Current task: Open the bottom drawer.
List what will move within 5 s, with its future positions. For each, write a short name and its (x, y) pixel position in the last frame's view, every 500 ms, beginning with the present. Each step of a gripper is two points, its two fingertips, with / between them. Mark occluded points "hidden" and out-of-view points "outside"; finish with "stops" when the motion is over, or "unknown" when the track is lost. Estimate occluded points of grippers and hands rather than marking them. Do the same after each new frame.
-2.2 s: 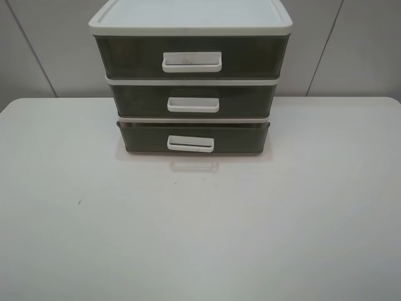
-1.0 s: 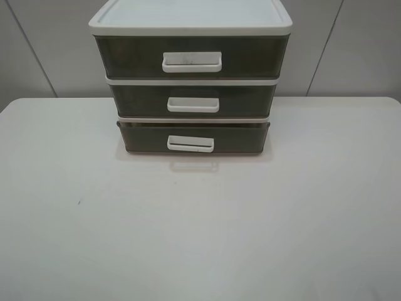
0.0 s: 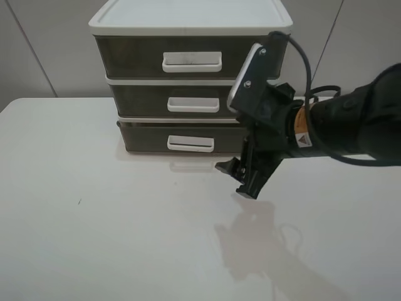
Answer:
translucent gray drawer with white handle: (194, 127) (194, 127) (194, 127) (194, 127) (194, 127) (194, 127) (194, 127) (194, 129) (194, 131) (195, 134) (195, 137)
black robot gripper: (216, 166)/(237, 191) (214, 174)/(237, 197) (212, 182)/(237, 202) (209, 190)/(237, 207) (208, 187)/(234, 204) (207, 185)/(230, 200) (207, 181)/(229, 197) (206, 171)/(229, 195) (204, 158)/(229, 193) (206, 158)/(231, 195) (209, 160)/(234, 199)

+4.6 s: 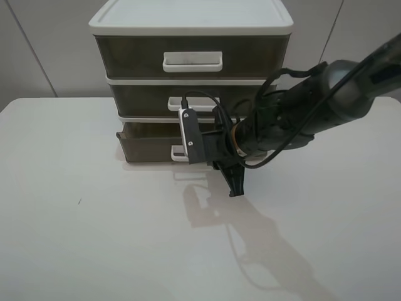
translucent gray drawer with white handle: (195, 135) (195, 137) (195, 147) (195, 157) (195, 160) (195, 162) stops
black robot gripper: (207, 158)/(232, 196) (209, 160)/(234, 199) (210, 175)/(236, 219) (211, 192)/(236, 242) (210, 197)/(235, 250) (210, 200)/(233, 253) (222, 178)/(243, 221) (236, 150)/(256, 180) (272, 113)/(284, 129) outside outside

